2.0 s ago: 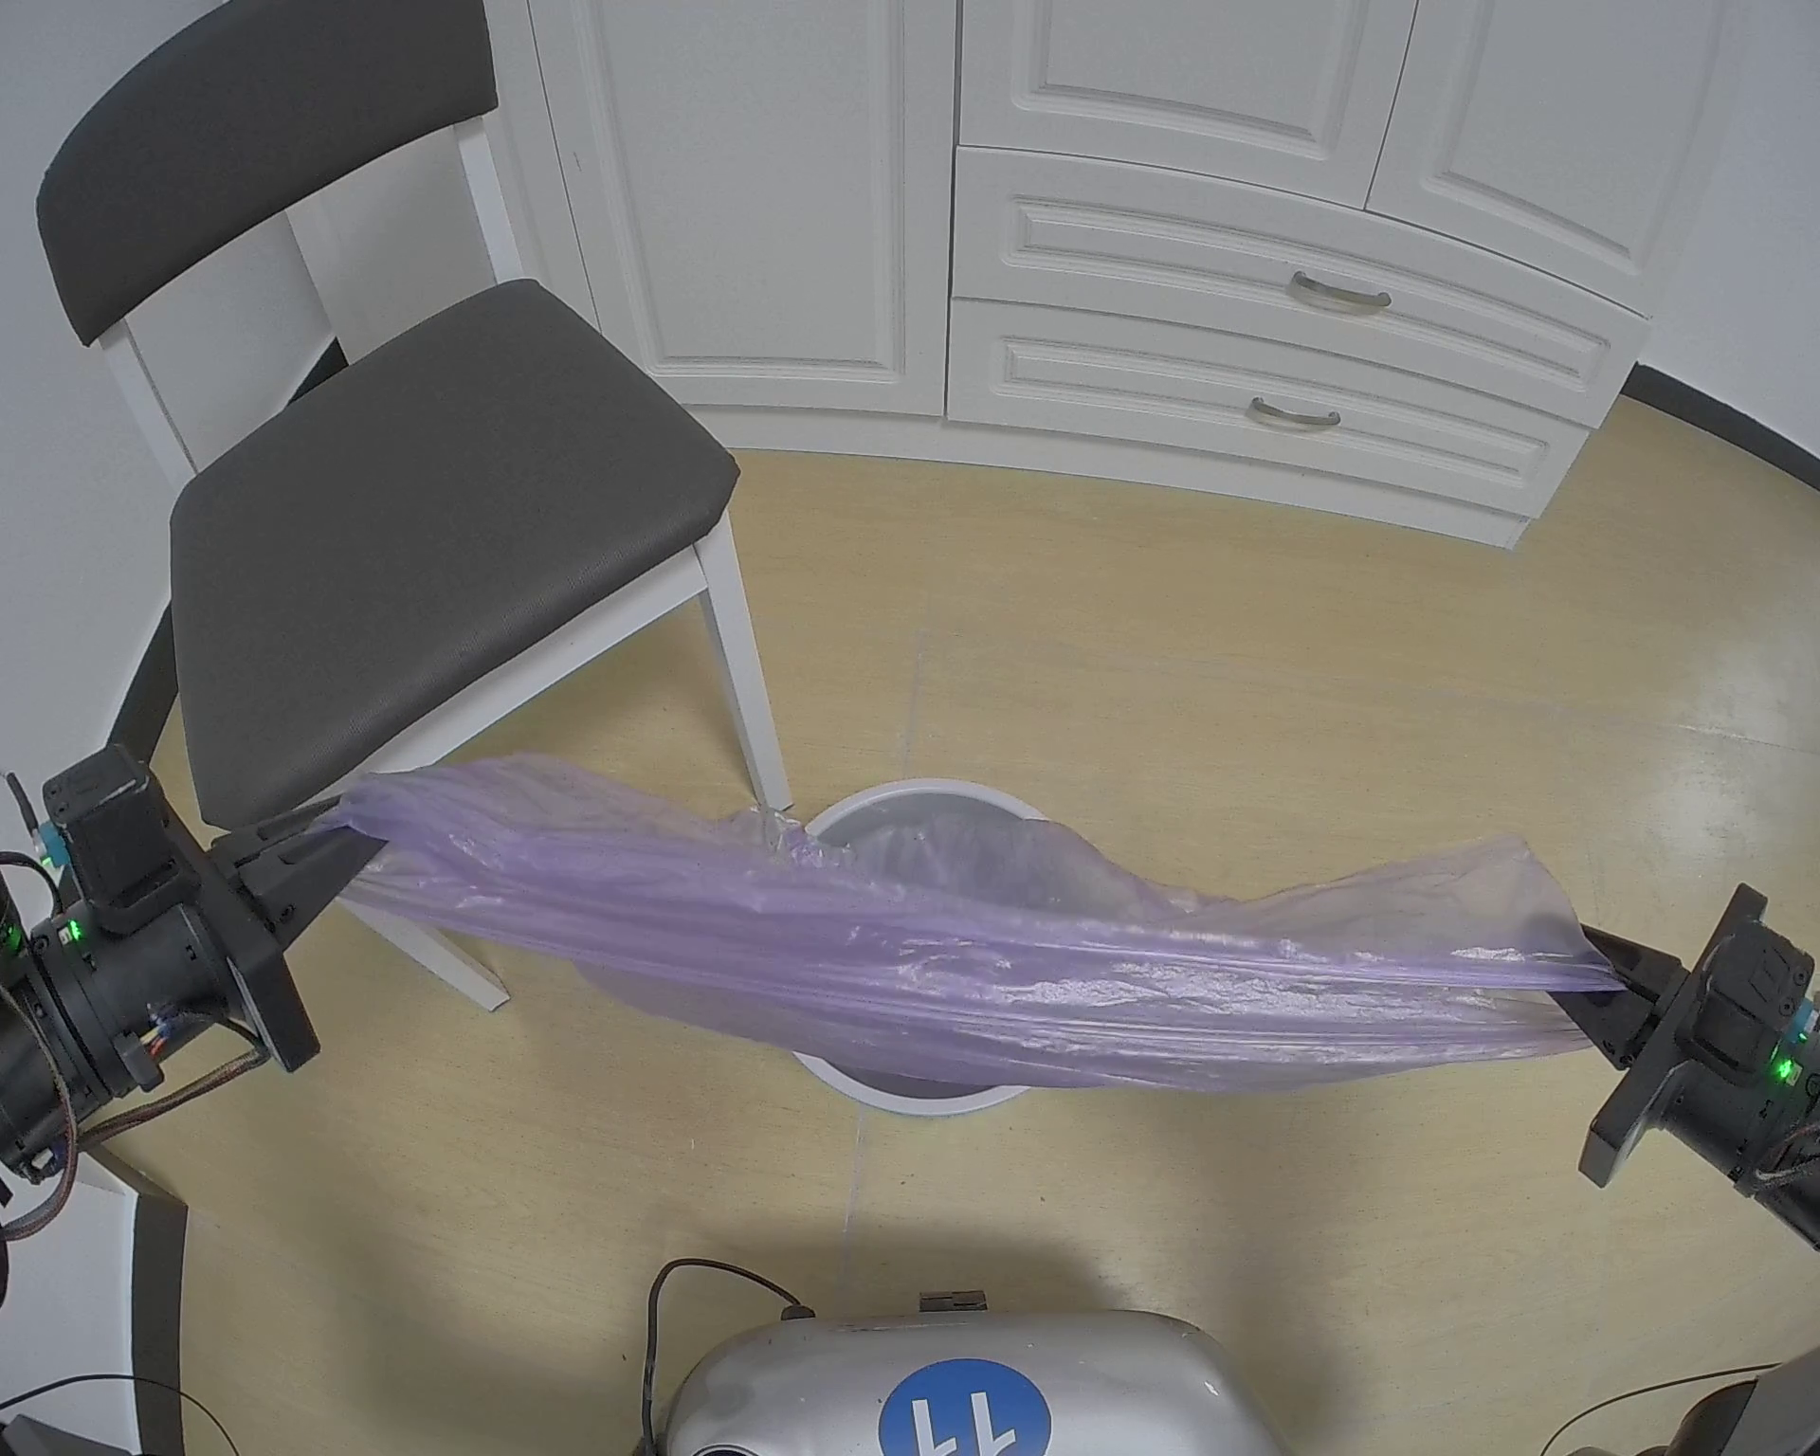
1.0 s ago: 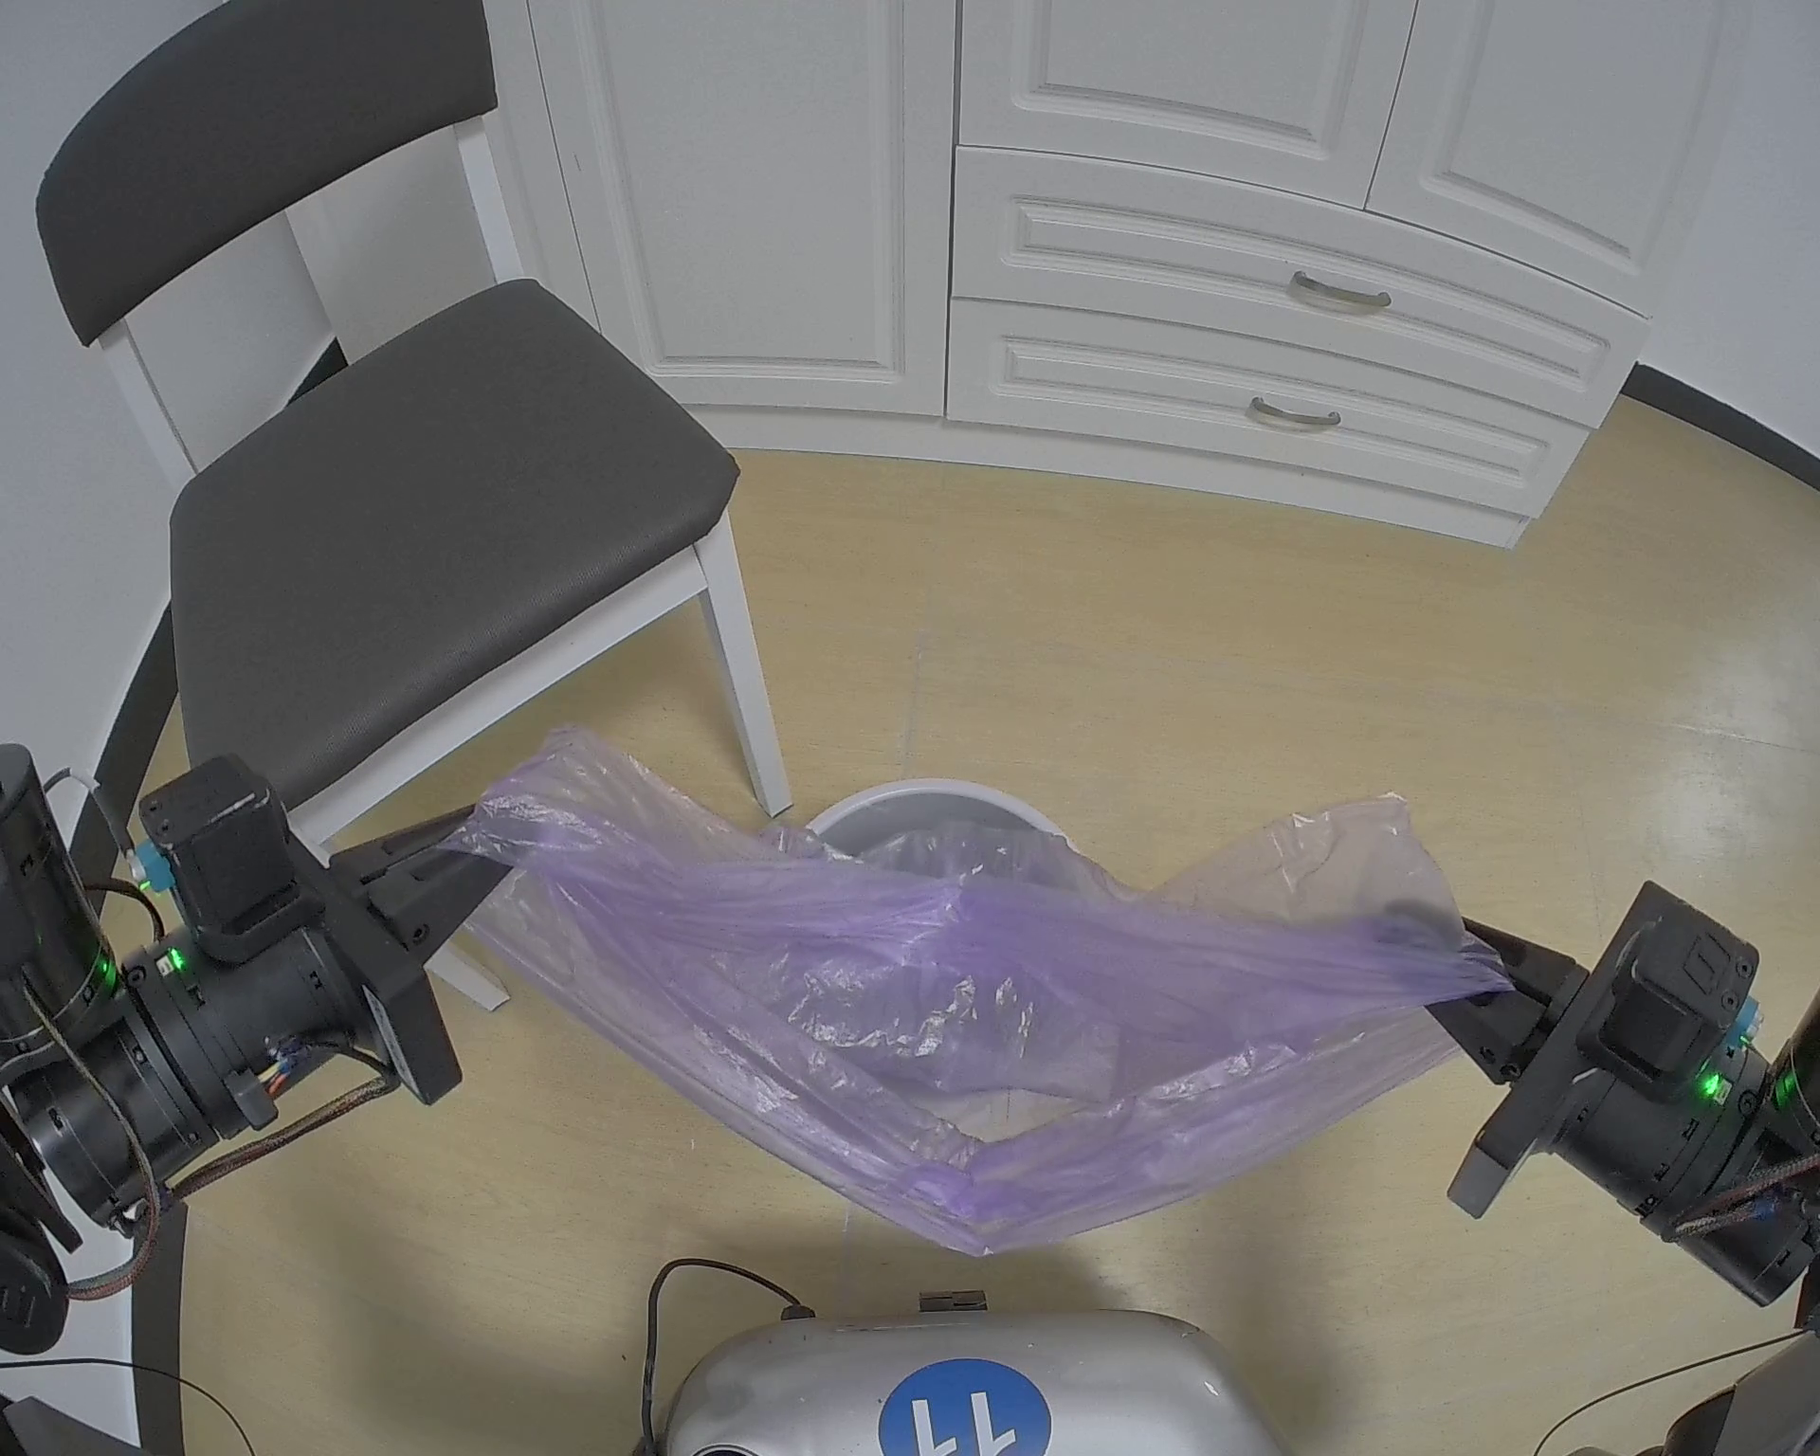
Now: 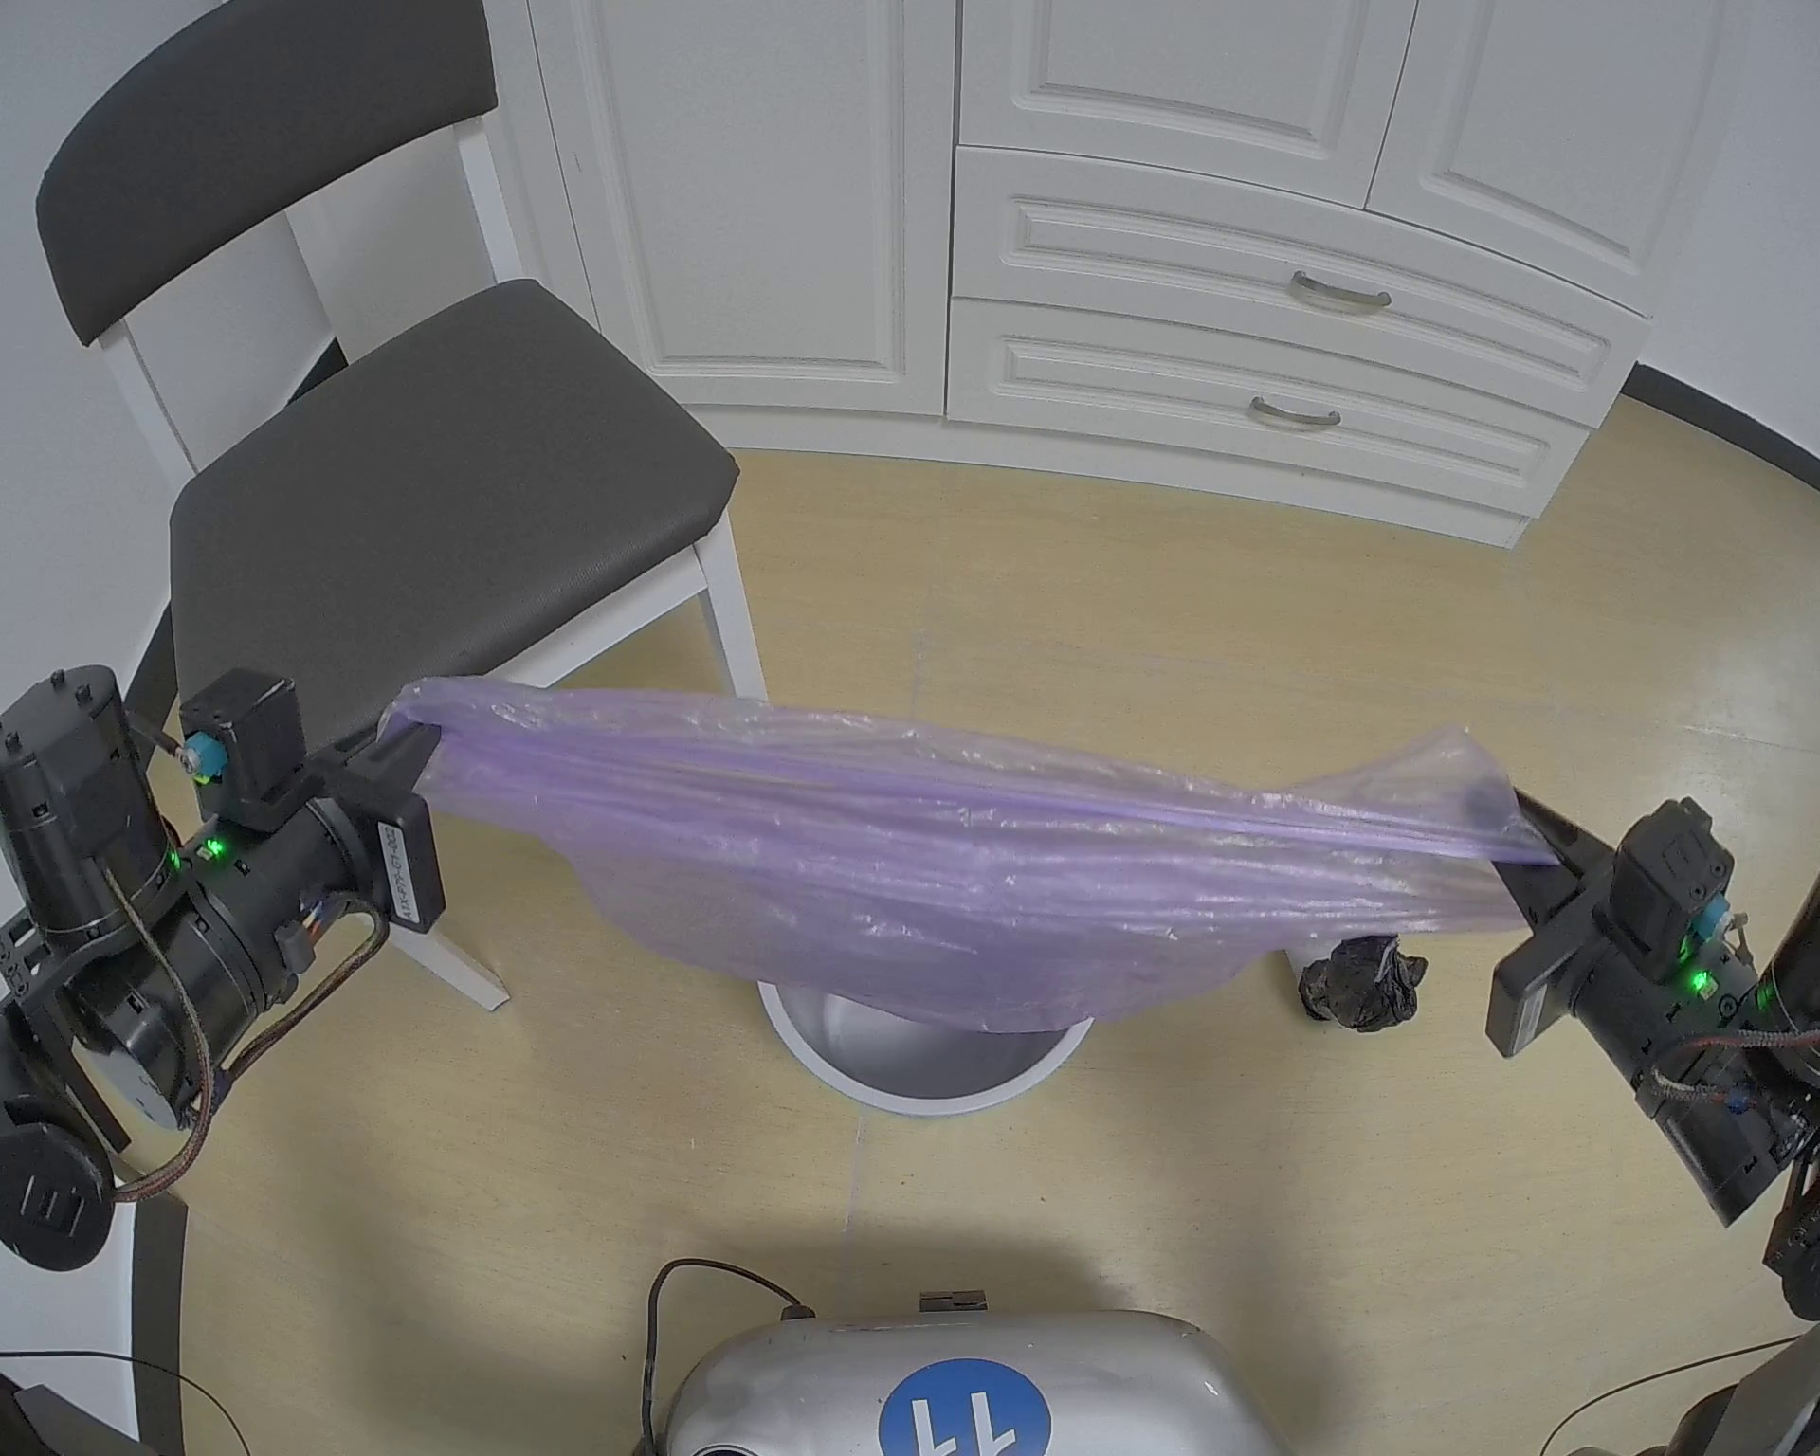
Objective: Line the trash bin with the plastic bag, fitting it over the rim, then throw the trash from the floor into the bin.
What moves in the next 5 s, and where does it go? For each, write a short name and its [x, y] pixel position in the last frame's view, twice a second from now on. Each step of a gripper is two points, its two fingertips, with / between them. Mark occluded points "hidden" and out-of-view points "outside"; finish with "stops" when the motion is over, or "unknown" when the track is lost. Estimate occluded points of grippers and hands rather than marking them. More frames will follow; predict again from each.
purple plastic bag: [944, 859] [928, 771] [931, 731] [937, 787] [943, 825] [949, 853] [961, 915] [957, 981] [940, 978] [959, 970] [972, 961]
robot's left gripper: [414, 717]/[424, 719] [388, 595]/[398, 594] [399, 558]/[409, 556] [518, 541]/[528, 541] [712, 594]/[723, 595] [825, 650]/[837, 652] [841, 702]/[852, 703] [876, 811]/[888, 811] [907, 720]/[919, 718] [975, 775]/[987, 774] [977, 819]/[987, 817]
robot's right gripper: [1480, 799]/[1488, 793] [1462, 705]/[1471, 701] [1451, 700]/[1460, 696] [1380, 690]/[1389, 684] [1233, 704]/[1243, 700] [1196, 692]/[1206, 690] [1143, 814]/[1153, 813] [1127, 876]/[1137, 876] [1088, 847]/[1098, 848] [1071, 863]/[1081, 863] [1045, 823]/[1053, 824]

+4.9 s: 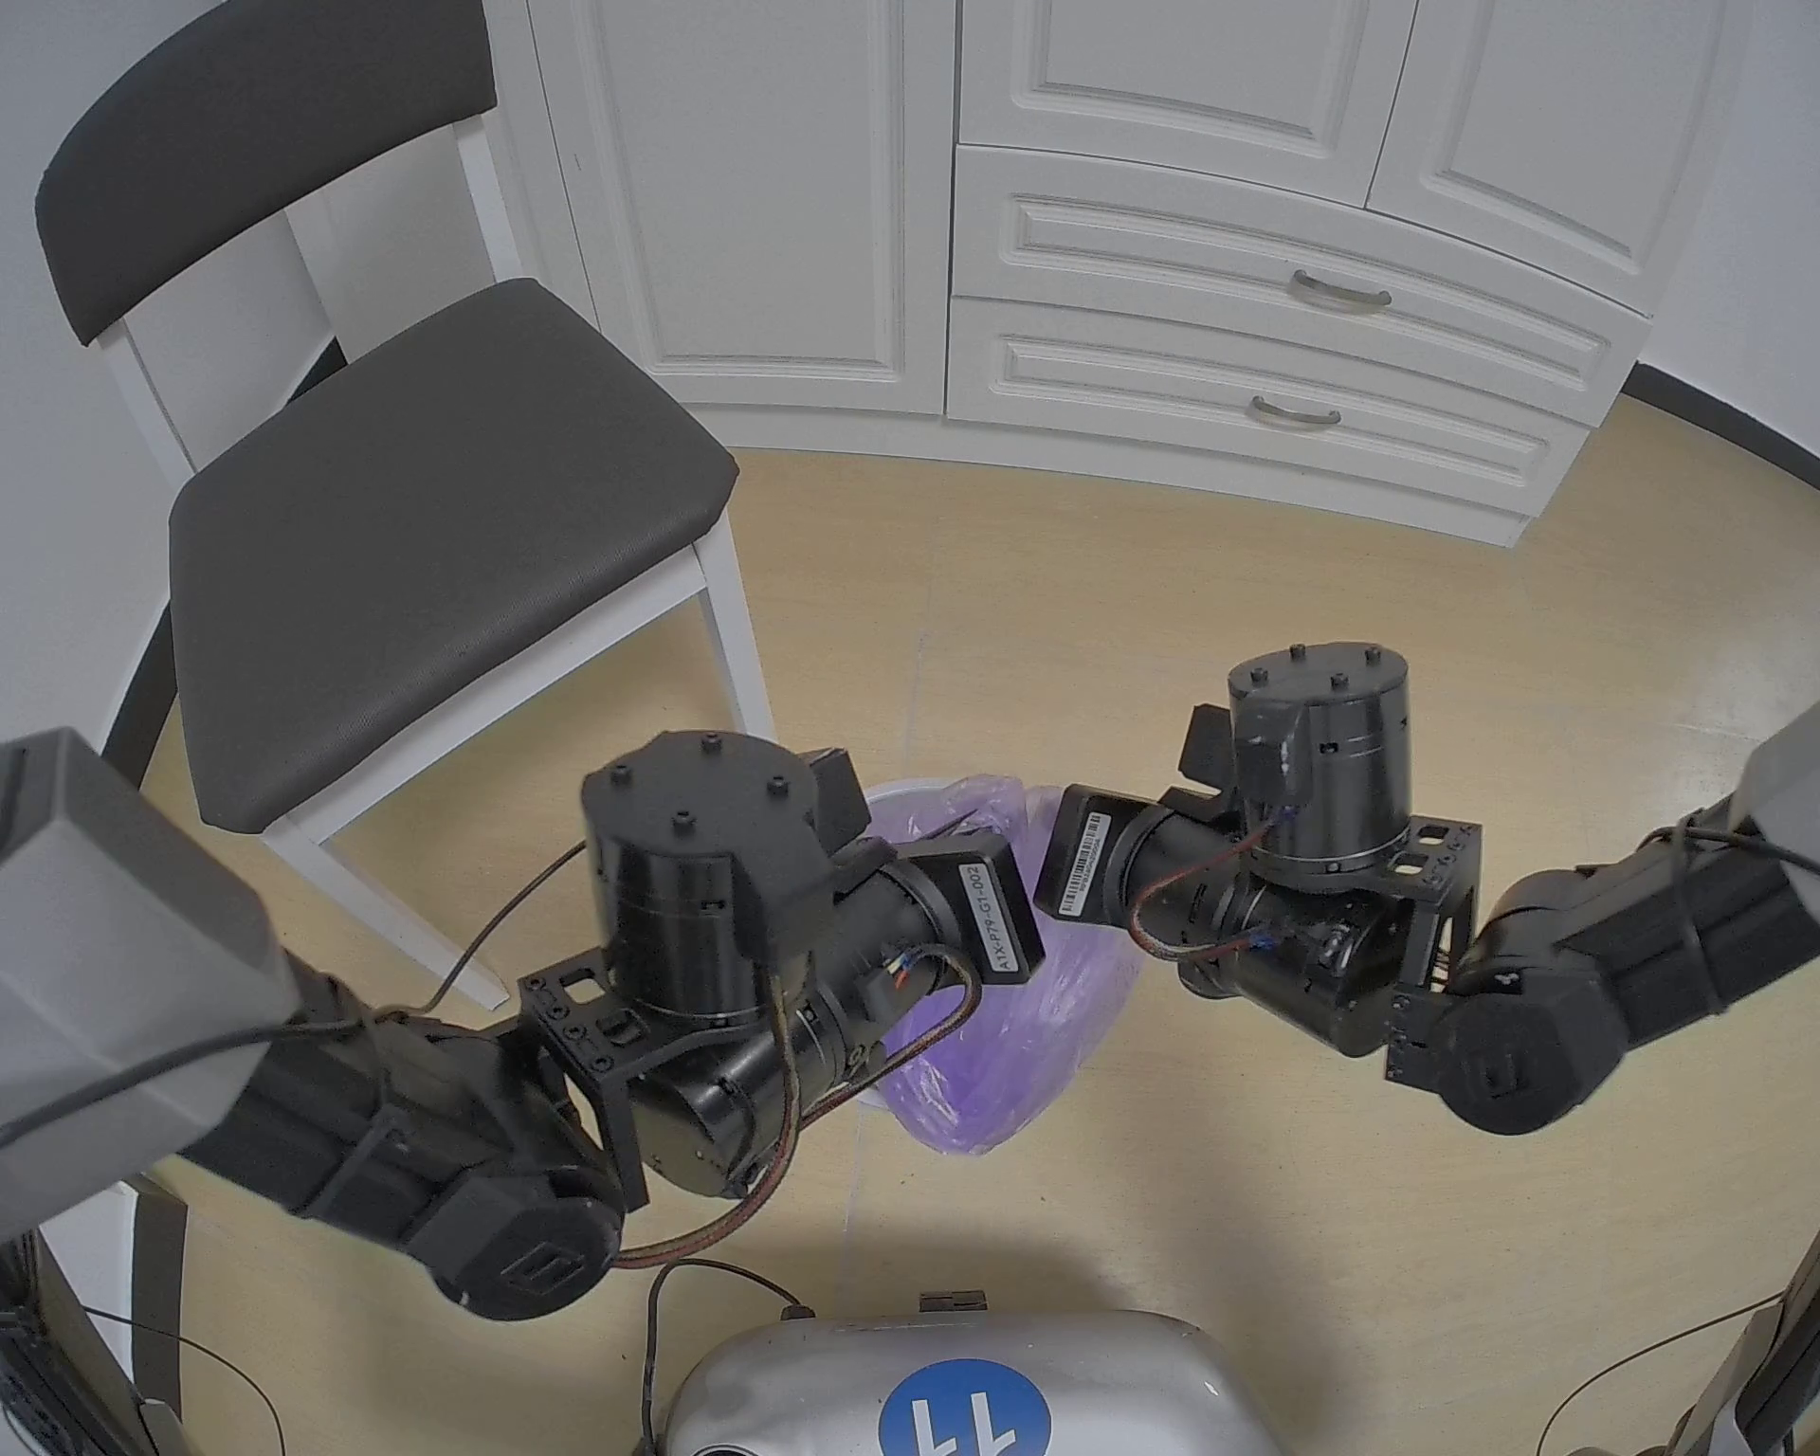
purple plastic bag: [978, 961] [958, 965] [958, 975] [944, 978] [944, 984] [941, 966] [940, 977] [937, 982] [945, 991] [960, 1007] [975, 1021]
robot's left gripper: [989, 820]/[999, 819] [954, 844]/[963, 842] [955, 860]/[963, 857] [866, 817]/[872, 813] [717, 846]/[724, 846] [620, 879]/[627, 880] [618, 888]/[625, 890] [600, 861]/[607, 862] [651, 883]/[658, 884] [625, 948]/[632, 950] [601, 976]/[607, 978]
robot's right gripper: [1054, 817]/[1062, 818] [1017, 867]/[1023, 869] [1029, 883]/[1035, 884] [1063, 863]/[1069, 865] [1175, 869]/[1182, 869] [1282, 938]/[1288, 935] [1288, 988]/[1294, 985] [1282, 920]/[1288, 918] [1254, 933]/[1260, 931] [1296, 1009]/[1301, 1005] [1338, 1054]/[1343, 1048]

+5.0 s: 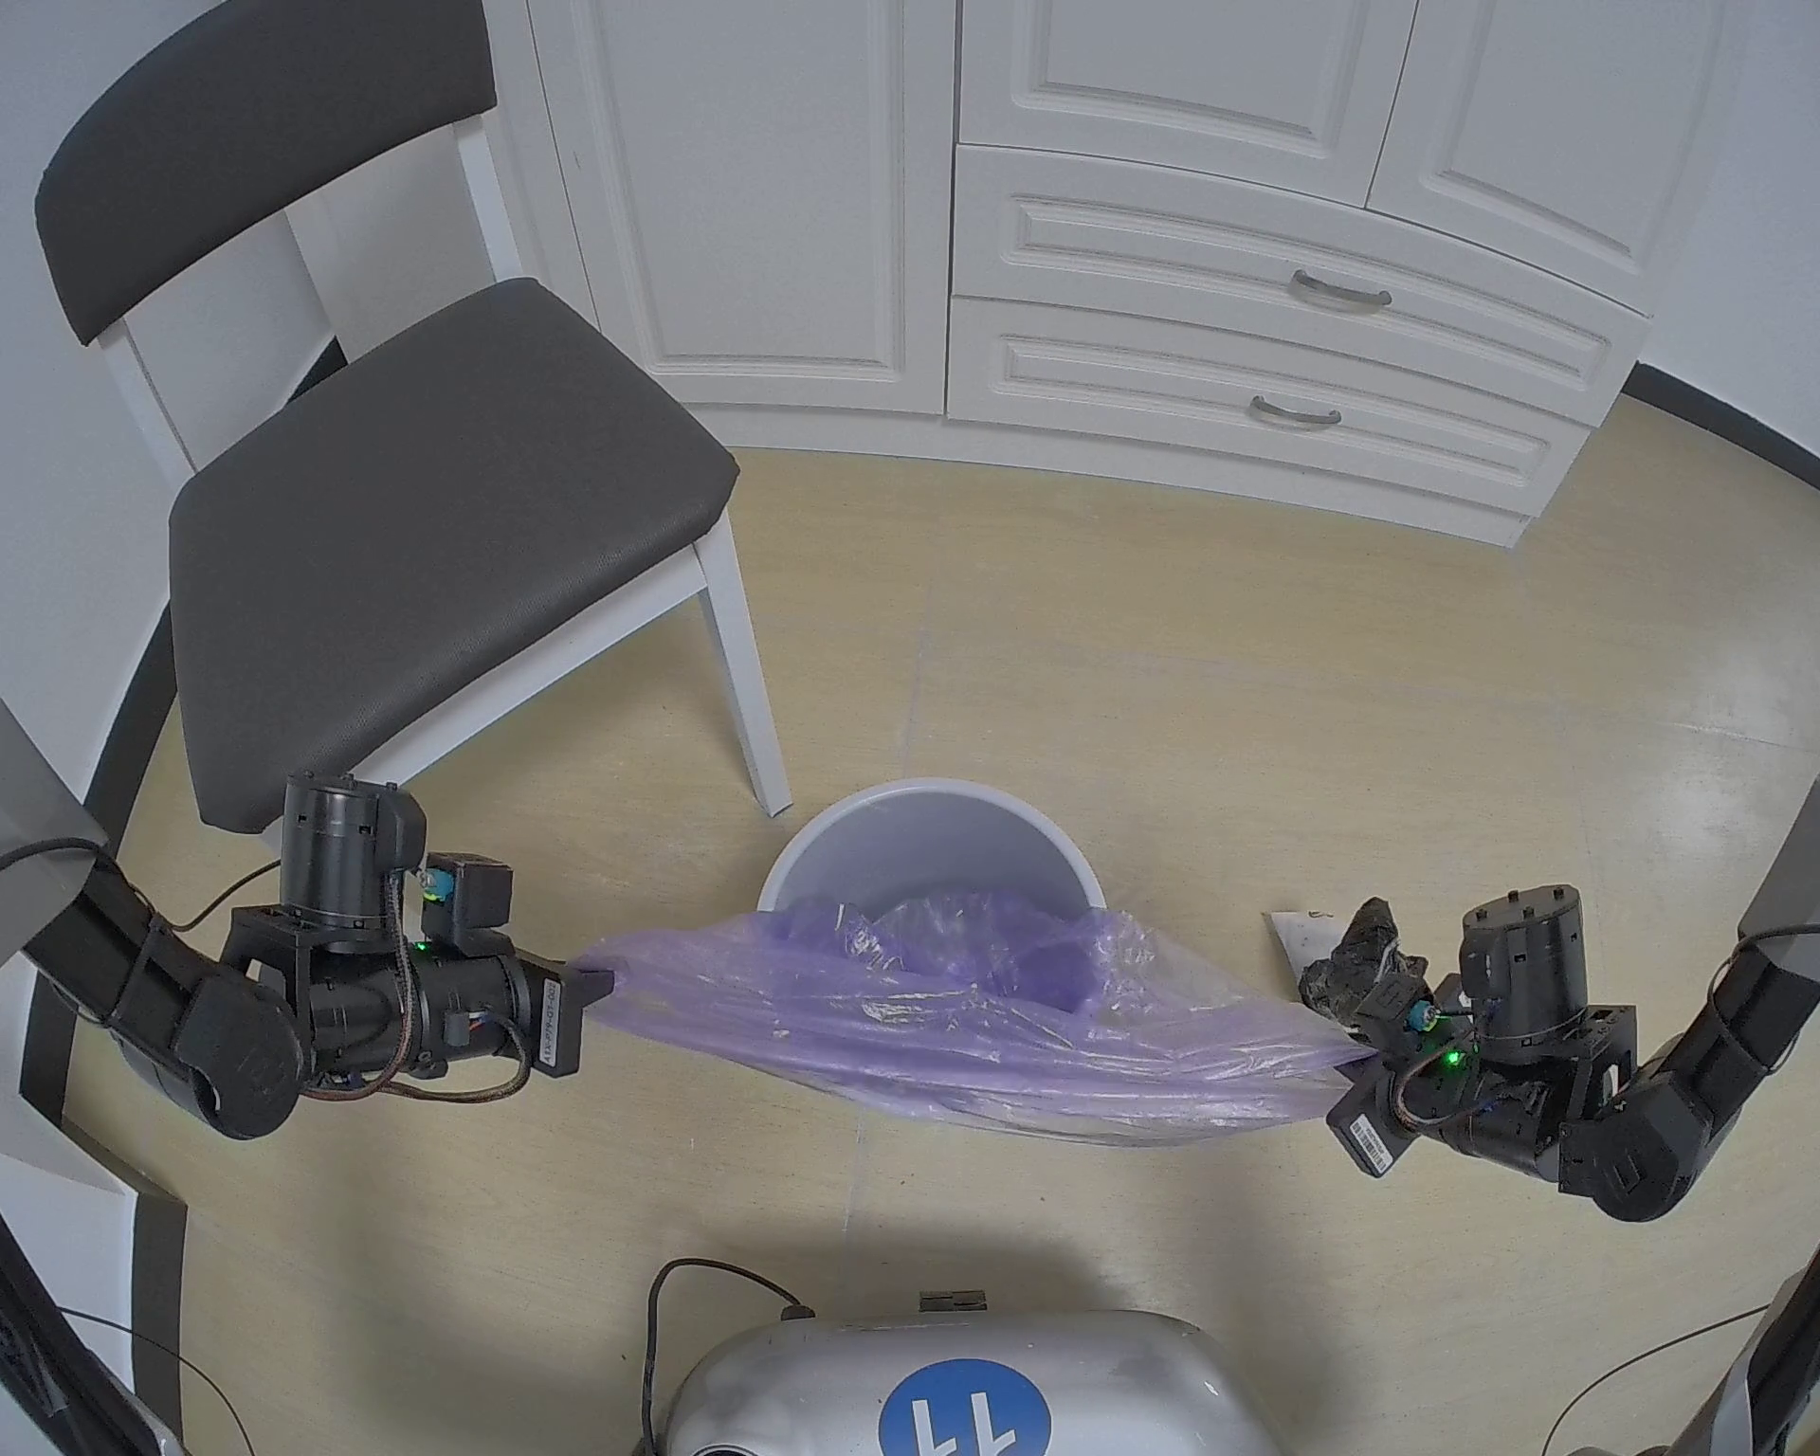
robot's left gripper: [601, 976]/[607, 978] [614, 1020]/[621, 1023] [628, 991]/[635, 993] [657, 910]/[664, 911] [679, 930]/[685, 931] [652, 1006]/[659, 1007] [671, 974]/[678, 975] [653, 979]/[659, 980] [626, 966]/[633, 968] stops
robot's right gripper: [1338, 1054]/[1343, 1048] [1313, 1107]/[1318, 1101] [1268, 1060]/[1273, 1055] [1281, 975]/[1288, 971] [1306, 988]/[1312, 984] [1329, 1040]/[1334, 1035] [1296, 1046]/[1301, 1041] [1283, 1031]/[1288, 1026] [1268, 1044]/[1281, 1033] [1227, 1082]/[1317, 986] [1293, 1069]/[1346, 978]

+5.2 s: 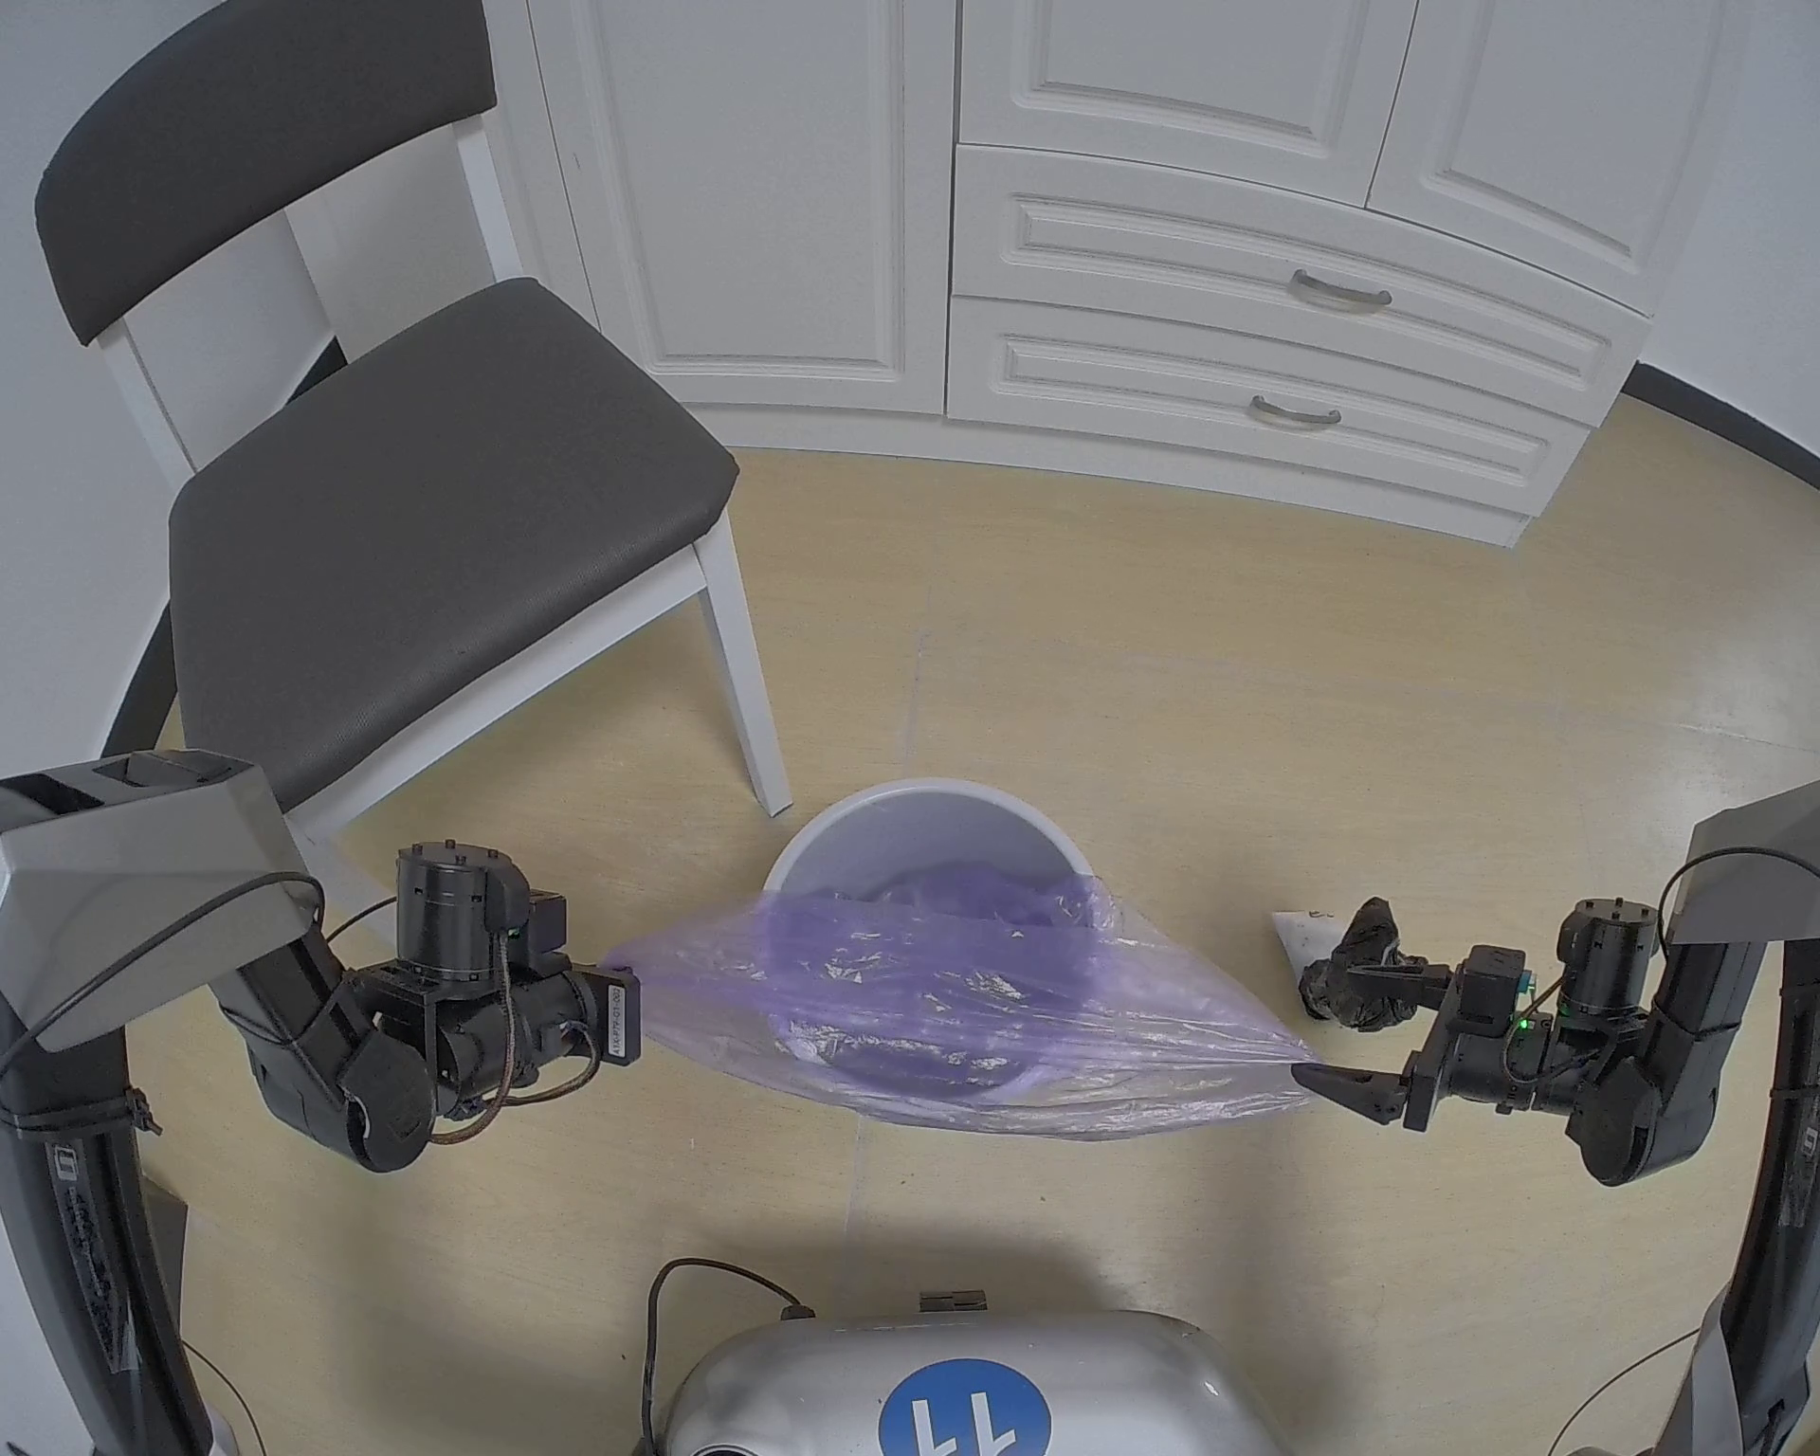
purple plastic bag: [958, 1007] [961, 1004] [959, 1016] [958, 1020] [954, 1024] [948, 1028] [942, 1032] [940, 1028] [938, 1024] [941, 973] [942, 914]
robot's left gripper: [618, 974]/[625, 975] [617, 974]/[623, 975] [618, 974]/[625, 975] [620, 969]/[627, 971] [593, 970]/[667, 987] [580, 986]/[684, 1042] [526, 920]/[635, 977] [517, 898]/[628, 957] [518, 898]/[630, 955] [514, 888]/[626, 941] [505, 883]/[619, 932]
robot's right gripper: [1299, 1073]/[1349, 985] [1328, 1035]/[1375, 962] [1338, 950]/[1397, 908] [1248, 887]/[1358, 842] [1044, 953]/[1190, 867] [967, 997]/[1090, 870] [939, 1027]/[1042, 899] [928, 1051]/[1021, 928] [968, 975]/[973, 969] [950, 816]/[956, 811] [948, 673]/[955, 670]

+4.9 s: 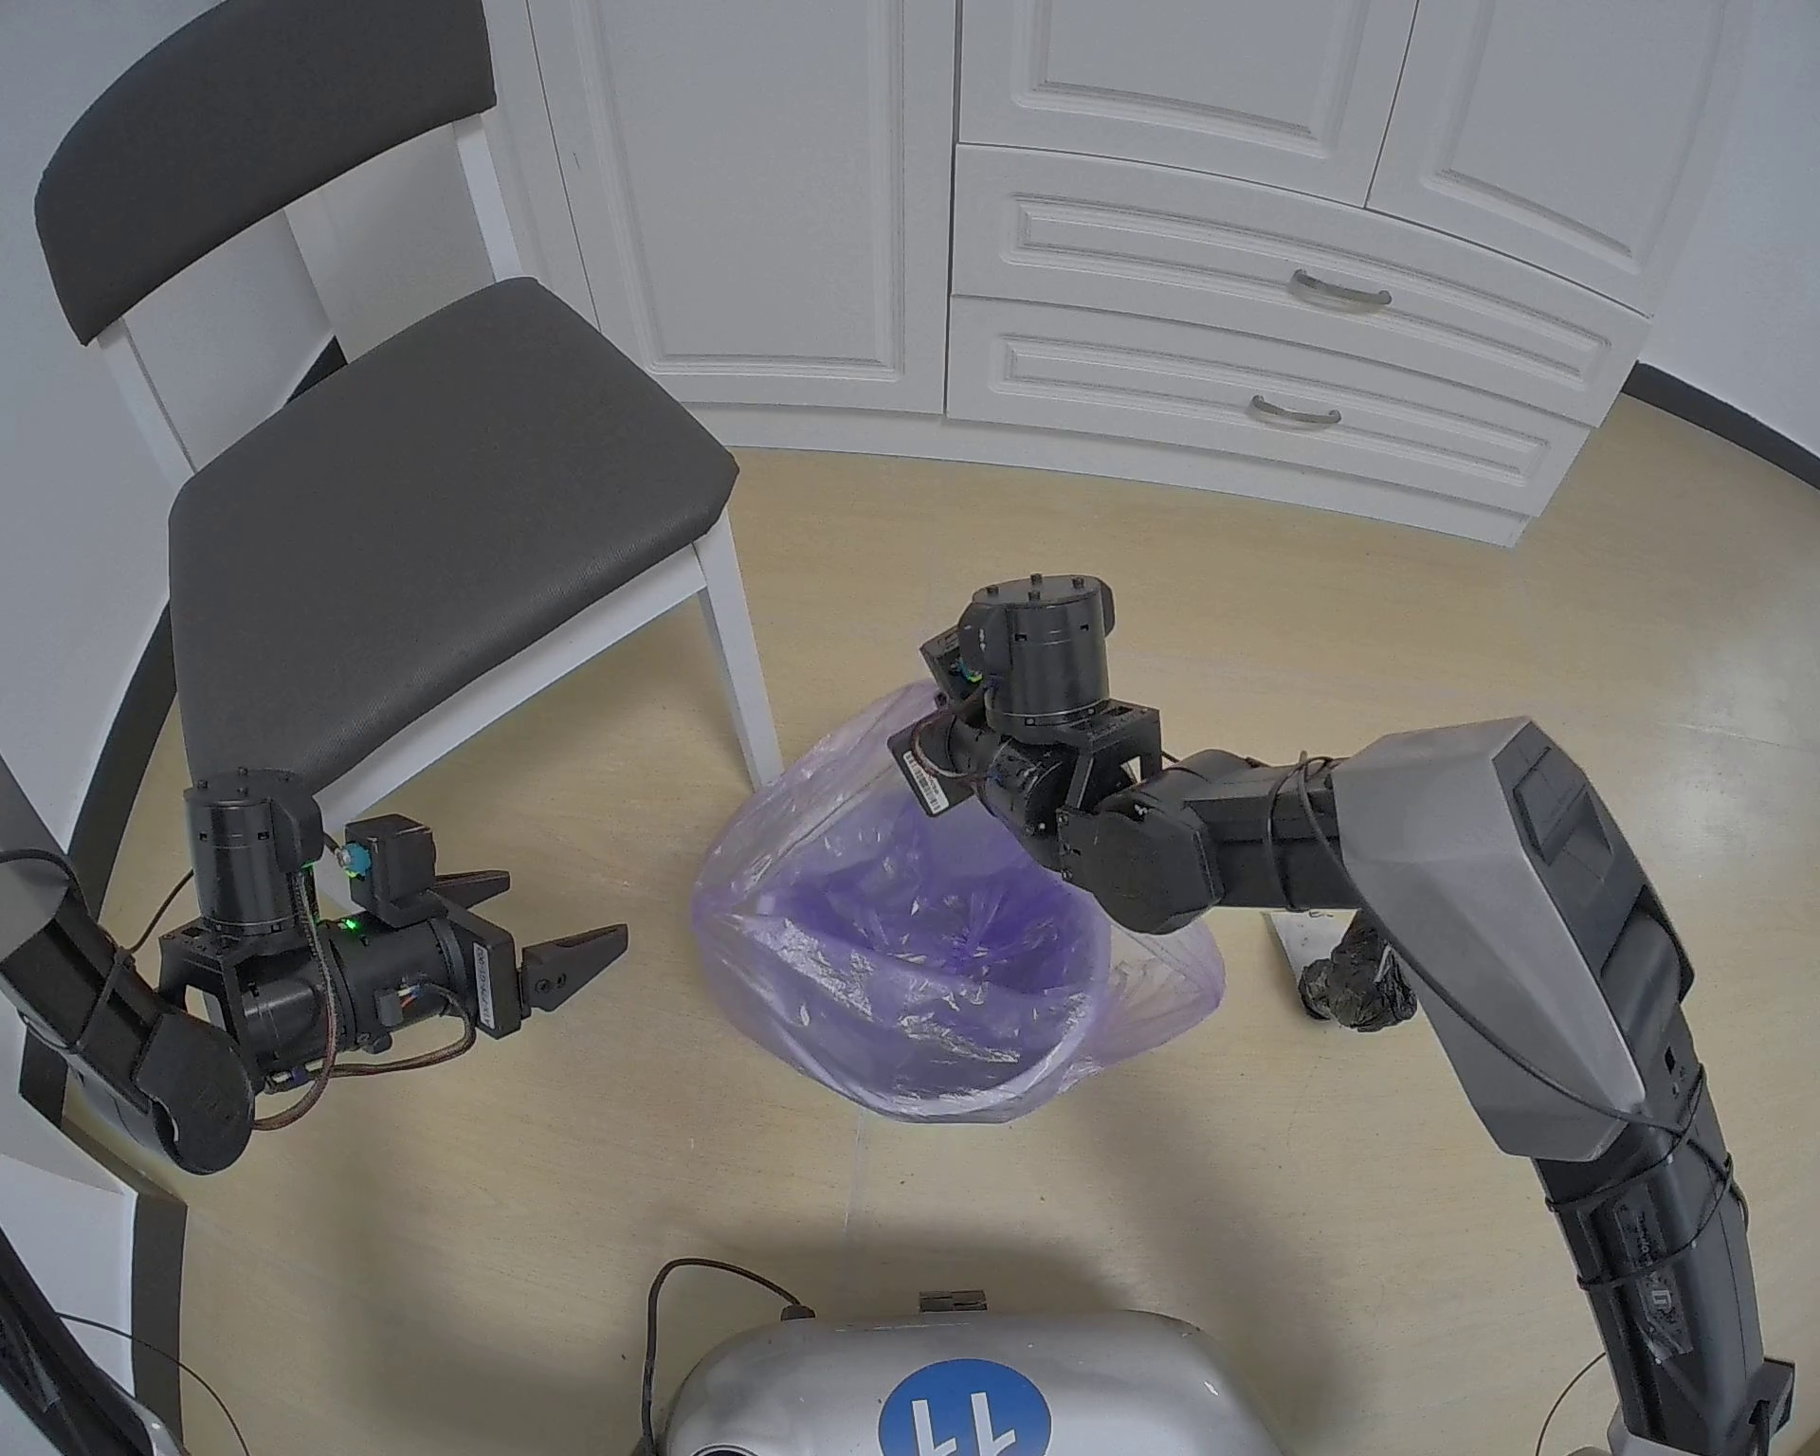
robot's left gripper: [504, 883]/[618, 932] [508, 886]/[622, 936] [505, 895]/[620, 945] [515, 901]/[633, 955] [602, 902]/[755, 929] [659, 883]/[800, 900] [618, 846]/[750, 848] [611, 808]/[741, 800] [602, 842]/[726, 832] stops
robot's right gripper: [945, 699]/[951, 695] [967, 637]/[974, 634] [884, 685]/[1010, 604] [970, 755]/[1120, 718] [1046, 849]/[1193, 836] [1081, 876]/[1218, 858] [1075, 759]/[1208, 768] [1075, 726]/[1201, 746] [1090, 746]/[1208, 766] [1098, 748]/[1220, 767] [1134, 833]/[1261, 831]

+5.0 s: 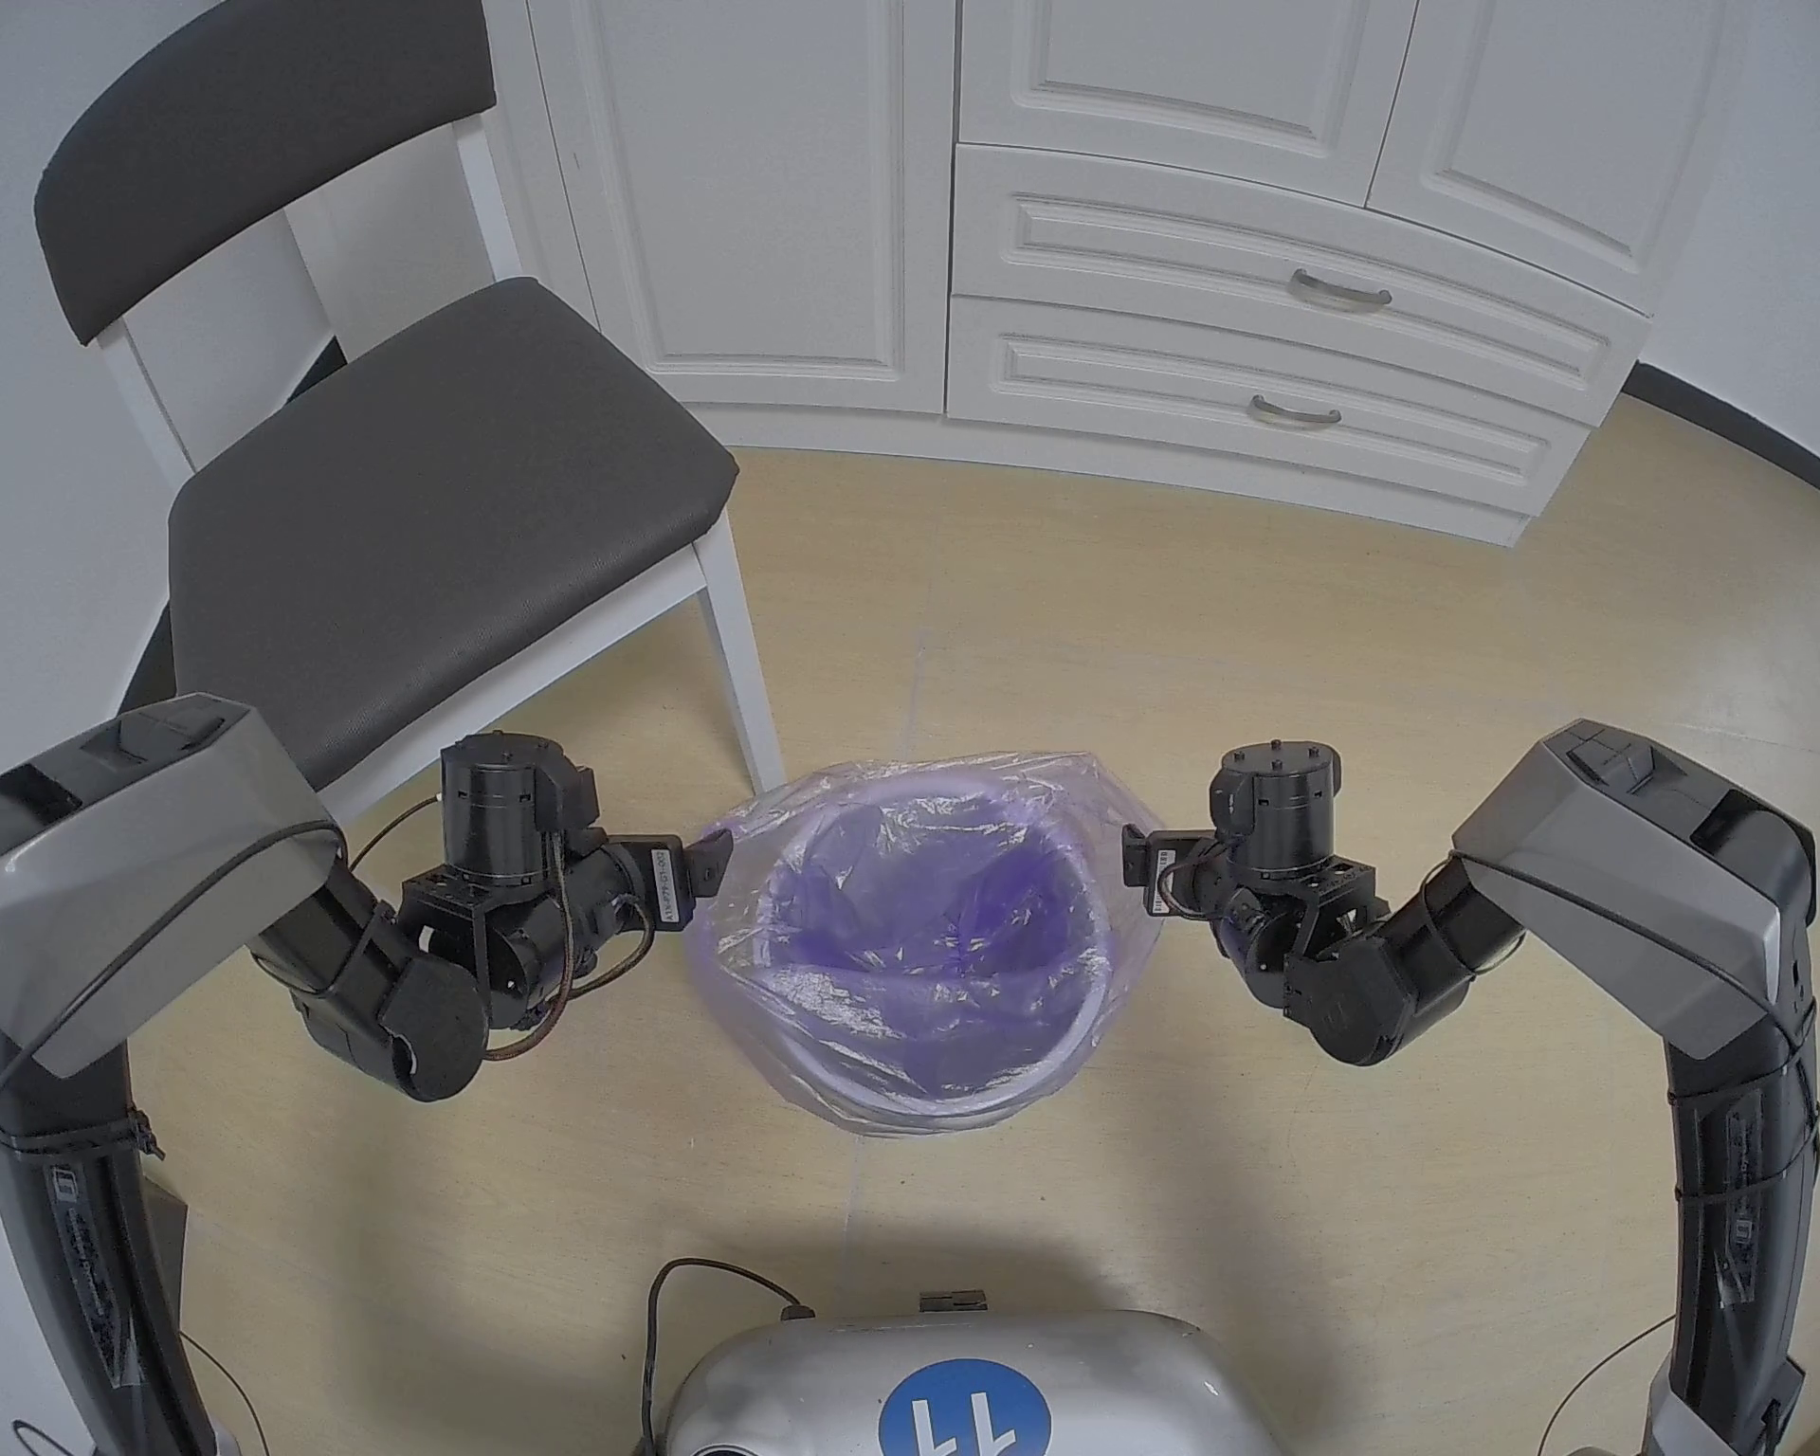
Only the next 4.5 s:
purple plastic bag: [927, 933] [930, 933] [933, 946] [936, 959] [937, 967] [930, 970] [930, 970] [933, 970] stops
robot's left gripper: [588, 840]/[719, 839] [587, 890]/[718, 895] [583, 922]/[713, 936] [578, 981]/[701, 1003] [594, 1014]/[712, 1019] [595, 1000]/[711, 996] [546, 967]/[664, 984] [637, 893]/[773, 924] [713, 867]/[840, 931] [755, 769]/[885, 825]
robot's right gripper: [1134, 833]/[1261, 831] [1138, 886]/[1256, 880] [1140, 932]/[1253, 924] [1140, 938]/[1252, 931] [1131, 941]/[1243, 935] [1131, 936]/[1241, 934] [1159, 895]/[1282, 878] [1132, 864]/[1265, 836] [1177, 795]/[1325, 742] [1216, 753]/[1369, 703]

